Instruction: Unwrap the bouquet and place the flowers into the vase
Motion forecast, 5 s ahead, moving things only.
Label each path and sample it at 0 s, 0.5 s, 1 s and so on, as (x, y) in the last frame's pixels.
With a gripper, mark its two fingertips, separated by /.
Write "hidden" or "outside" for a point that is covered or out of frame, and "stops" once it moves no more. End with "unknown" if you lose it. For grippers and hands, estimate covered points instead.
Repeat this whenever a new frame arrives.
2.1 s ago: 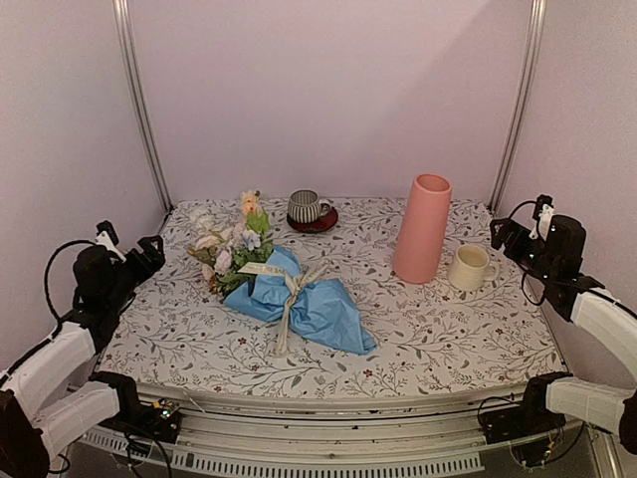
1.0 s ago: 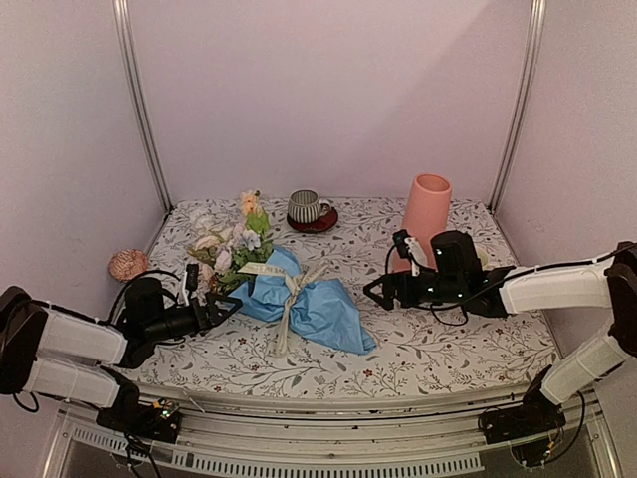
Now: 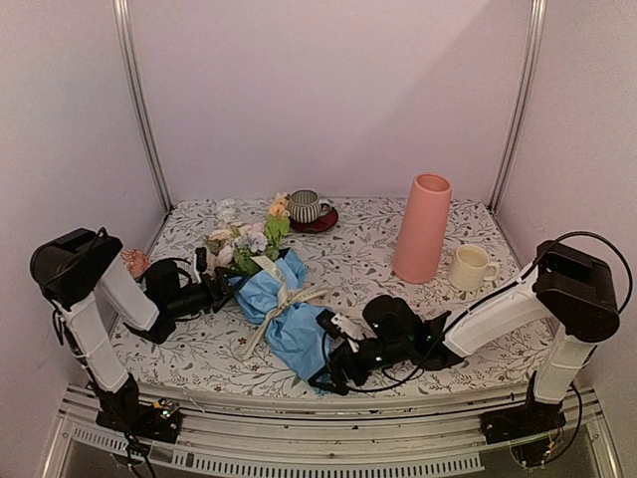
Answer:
flower bouquet in blue wrapping paper: (272, 292) (272, 292) (272, 292) (272, 292) (272, 292) (269, 293) (261, 295) stops
cream ribbon: (280, 302) (280, 302) (279, 303) (277, 305) (276, 306) (272, 308) (263, 310) stops
robot's left gripper: (236, 289)/(247, 275) (217, 275)/(231, 268) (272, 268)/(290, 265) (268, 286)/(285, 285) (261, 278)/(263, 278) (252, 280)/(252, 280) (249, 278)/(249, 278) (246, 285)/(246, 285) (244, 287)/(244, 287) (242, 287)/(242, 287) (235, 291)/(235, 291)
robot's right gripper: (310, 380)/(329, 358) (331, 323)/(355, 306) (332, 284)/(353, 278) (342, 290)/(364, 286) (347, 304)/(371, 297) (345, 312)/(366, 300) (335, 316)/(352, 302) (324, 323)/(340, 308) (319, 340)/(333, 323) (325, 333)/(330, 328) (349, 323)/(350, 323)

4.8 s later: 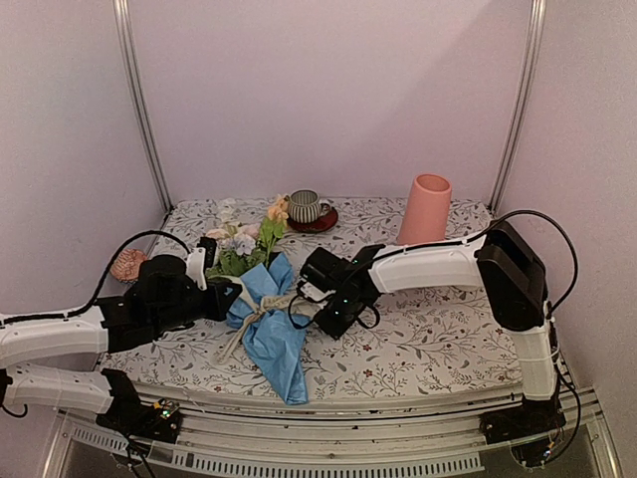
flower bouquet in blue wrapping paper: (258, 297) (257, 295) (254, 298) (254, 298) (256, 294) (261, 290) (267, 289) (269, 289) (268, 289) (267, 289) (263, 291)
cream ribbon: (258, 311) (268, 306) (278, 302) (278, 300) (278, 295) (282, 292) (288, 296) (293, 298) stops
robot's left gripper: (240, 288)/(240, 288) (221, 296)/(221, 296) (198, 290)/(198, 290) (175, 276)/(175, 276) (155, 264)/(155, 264) (146, 261)/(146, 261) (143, 265)/(143, 265) (139, 265)/(139, 265) (132, 261)/(132, 261) (132, 261)/(132, 261) (125, 263)/(125, 263)
robot's right gripper: (332, 328)/(333, 327) (369, 289)/(370, 289) (406, 264)/(406, 264) (429, 245)/(430, 245) (442, 244)/(442, 244) (457, 241)/(458, 242) (469, 245)/(470, 245) (471, 252)/(472, 252) (480, 258)/(481, 258) (490, 250)/(491, 251) (497, 253)/(497, 254)

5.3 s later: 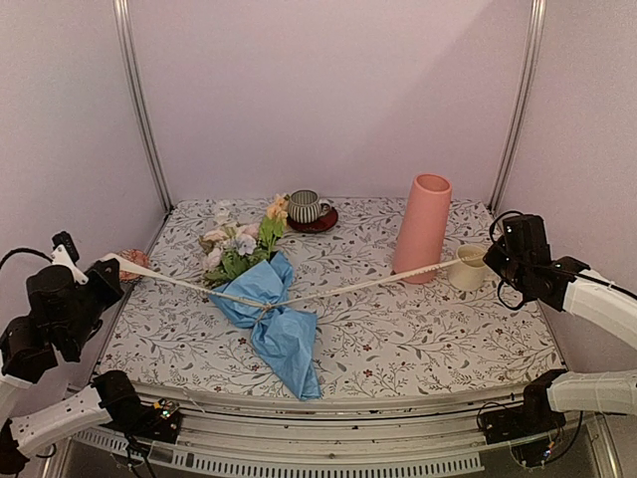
cream ribbon: (292, 301) (289, 302) (286, 304) (283, 306) (283, 308) stops
robot's left gripper: (117, 262)/(117, 262) (106, 261)/(106, 261) (99, 261)/(99, 261) (93, 261)/(93, 261) (75, 276)/(88, 253) (47, 256)/(67, 224) (132, 249)/(168, 238) (185, 294)/(212, 284) (203, 320)/(224, 307) (199, 321)/(217, 305) (206, 318)/(223, 305)
robot's right gripper: (499, 253)/(500, 254) (501, 253)/(501, 253) (503, 252)/(503, 253) (505, 252)/(505, 252) (498, 244)/(514, 260) (486, 230)/(510, 249) (430, 220)/(455, 226) (372, 252)/(396, 249) (323, 266)/(345, 265) (280, 290)/(299, 292) (276, 297)/(295, 300)

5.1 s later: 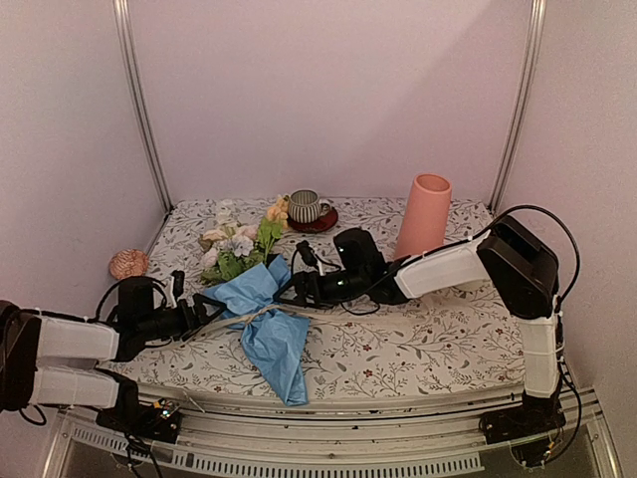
flower bouquet in blue wrapping paper: (255, 297) (256, 298) (261, 298) (269, 295) (269, 295) (269, 295) (269, 295) (271, 294) (271, 293) (264, 294) (263, 294)
robot's left gripper: (208, 319)/(225, 306) (220, 310)/(233, 298) (236, 302)/(247, 291) (242, 293)/(253, 282) (216, 279)/(236, 273) (238, 291)/(249, 294) (254, 308)/(265, 314) (251, 306)/(270, 316) (236, 302)/(253, 308) (221, 299)/(242, 306) (227, 283)/(250, 292)
robot's right gripper: (274, 300)/(294, 303) (272, 316)/(290, 319) (281, 329)/(302, 330) (294, 318)/(316, 316) (297, 294)/(319, 282) (290, 279)/(299, 270) (285, 303)/(291, 295) (289, 308)/(295, 301) (302, 303)/(306, 299) (319, 306)/(324, 302) (321, 268)/(328, 262)

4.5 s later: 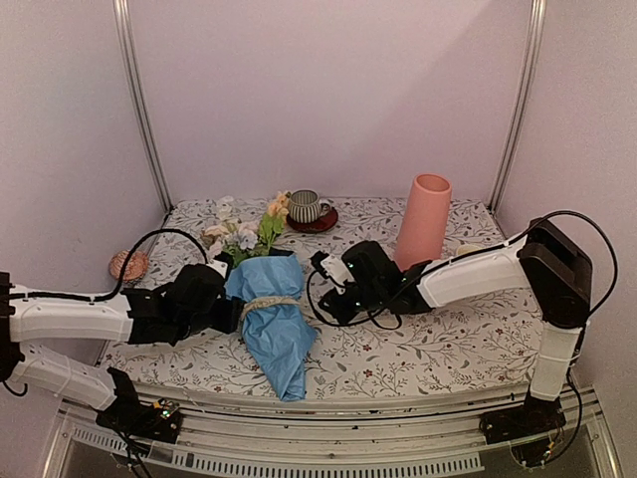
robot's left gripper: (221, 298)/(243, 305) (227, 282)/(250, 291) (236, 285)/(254, 294) (239, 293)/(251, 298) (247, 304)/(256, 309) (244, 299)/(254, 304) (238, 298)/(248, 302) (240, 300)/(249, 304) (240, 299)/(254, 305) (251, 296)/(263, 303) (256, 298)/(269, 305)
robot's right gripper: (319, 305)/(324, 301) (321, 265)/(329, 259) (303, 255)/(310, 248) (286, 278)/(291, 271) (286, 296)/(291, 289) (285, 300)/(290, 293) (281, 300)/(286, 292) (277, 303)/(281, 297) stops

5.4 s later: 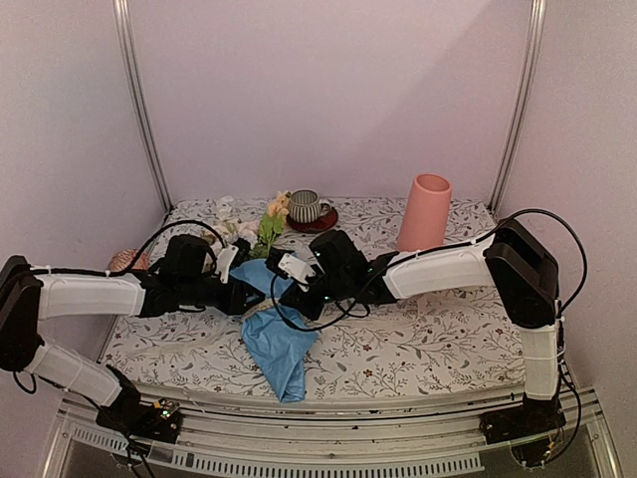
robot's left gripper: (253, 292)/(264, 297) (260, 300)/(268, 304) (263, 303)/(263, 303) (257, 297)/(257, 297) (250, 298)/(250, 298) stops
robot's right gripper: (281, 302)/(282, 300) (280, 303)/(281, 300) (280, 303)/(282, 299) (285, 301)/(288, 296) (299, 301)/(303, 296) (287, 299)/(290, 293) (277, 304)/(283, 286) (272, 306)/(275, 287) (274, 319)/(274, 302) (269, 314)/(269, 301) (267, 316)/(266, 304)

